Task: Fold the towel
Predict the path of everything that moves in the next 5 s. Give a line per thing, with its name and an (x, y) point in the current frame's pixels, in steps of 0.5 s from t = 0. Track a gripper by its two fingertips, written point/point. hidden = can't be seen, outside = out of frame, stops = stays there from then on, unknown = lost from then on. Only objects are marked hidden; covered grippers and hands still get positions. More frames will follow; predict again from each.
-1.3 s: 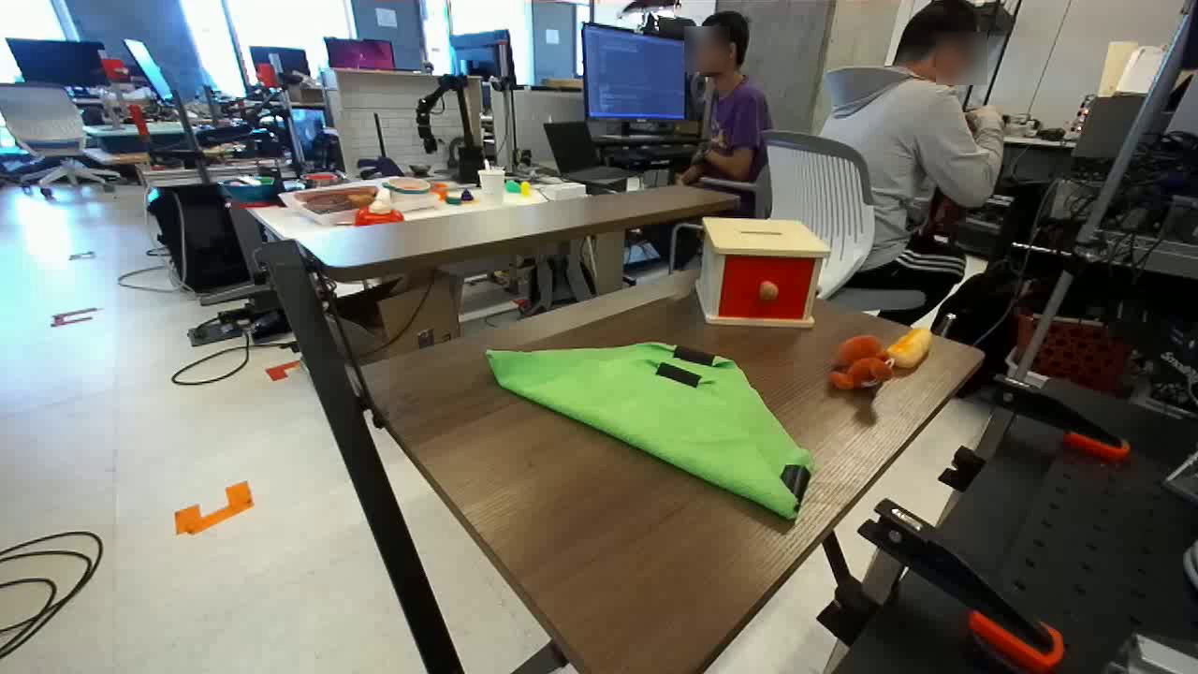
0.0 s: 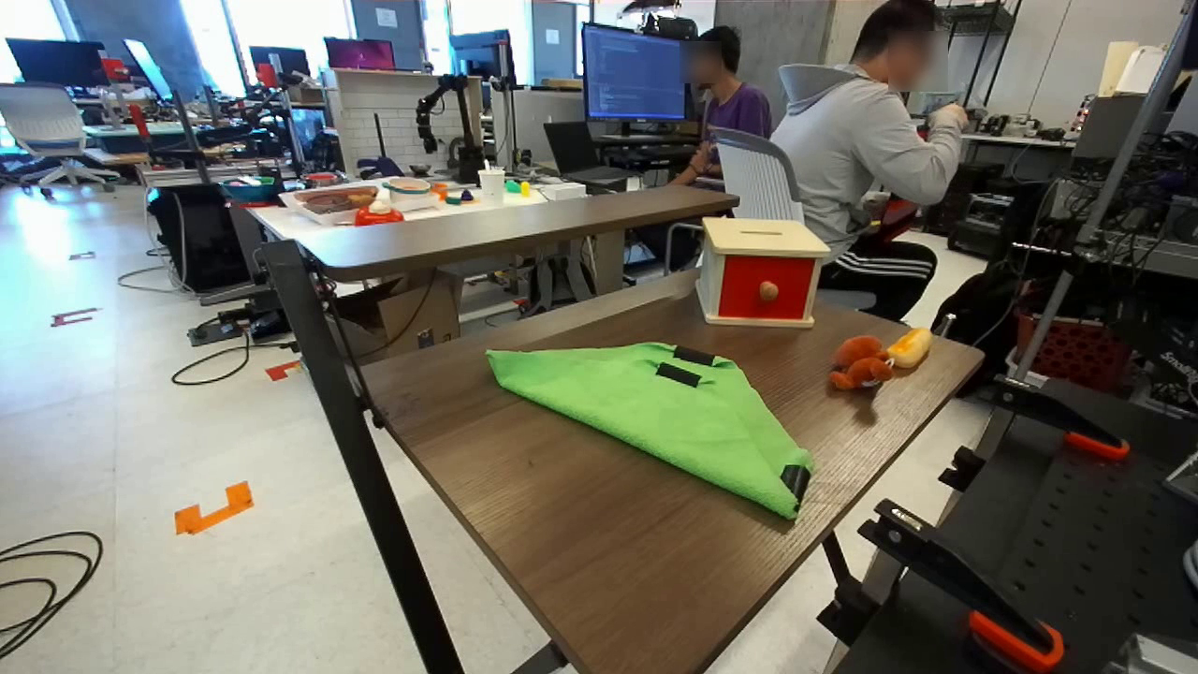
green towel: (668, 412) (668, 412) (668, 412) (668, 412) (668, 412) (668, 412) (677, 415) (684, 417) (678, 416) (660, 411) (633, 392)
gripper: outside (1029, 135)/(949, 98) (933, 262)/(823, 239) (941, 382)/(824, 360) (953, 452)/(835, 433) (919, 482)/(808, 465) (866, 495)/(790, 483) (836, 491)/(819, 488) (810, 475)/(801, 474) (778, 443)/(769, 441) (731, 339)/(722, 336)

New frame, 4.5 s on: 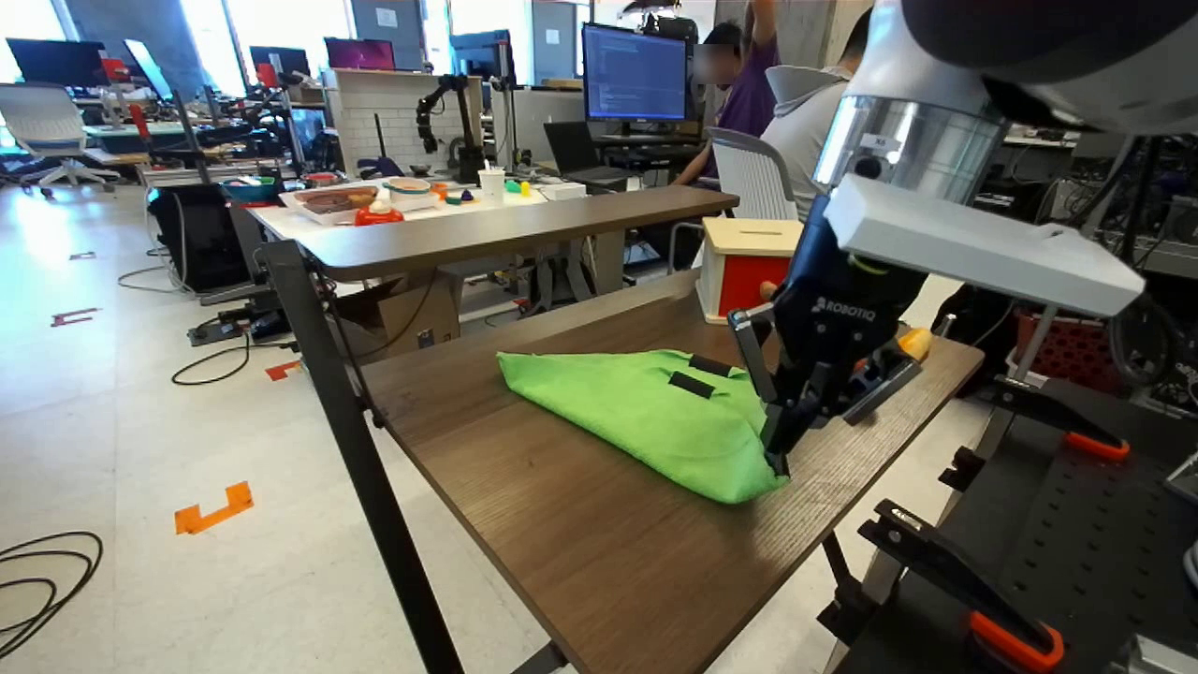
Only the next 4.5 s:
green towel: (663, 412) (632, 393) (646, 367) (641, 380) (636, 393) stops
gripper: (780, 448)/(771, 446) (733, 345)/(725, 342) (699, 284)/(691, 280) (682, 301)/(675, 298) (674, 348)/(667, 345) (656, 353)/(650, 350) (652, 359)/(646, 356) (664, 363)/(623, 344) (675, 353)/(602, 318) (657, 327)/(570, 280)

